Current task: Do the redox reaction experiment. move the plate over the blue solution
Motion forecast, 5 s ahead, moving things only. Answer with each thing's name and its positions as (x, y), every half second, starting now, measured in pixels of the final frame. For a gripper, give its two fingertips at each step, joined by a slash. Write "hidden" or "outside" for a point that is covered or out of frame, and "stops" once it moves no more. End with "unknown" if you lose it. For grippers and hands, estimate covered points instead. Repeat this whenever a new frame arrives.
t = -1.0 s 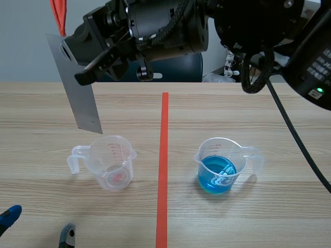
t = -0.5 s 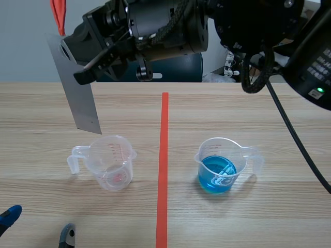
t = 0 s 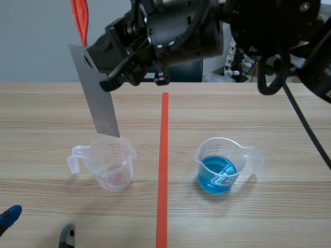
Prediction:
metal plate with red clip: (96, 88) (157, 92) (215, 80) (257, 71) (256, 76) (253, 85) stops
robot's left gripper: (22, 212)/(66, 228) (22, 212)/(66, 228) (9, 212)/(54, 232) outside outside (20, 144)/(20, 144) (79, 143)/(79, 143) (113, 122)/(113, 122) (149, 128)/(149, 128) (157, 138)/(157, 138) (165, 132)/(165, 132)
robot's right gripper: (96, 57)/(97, 57) (162, 62)/(163, 62) (228, 44)/(229, 44) (271, 33)/(271, 33) (271, 35)/(271, 35) (267, 48)/(267, 48) (267, 48)/(267, 48) (267, 47)/(267, 47) (267, 47)/(267, 47) (267, 47)/(267, 47) (266, 45)/(266, 44)

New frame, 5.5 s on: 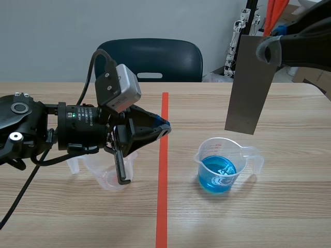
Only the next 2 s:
robot's left gripper: (167, 129)/(167, 129) (173, 132)/(173, 132) stops

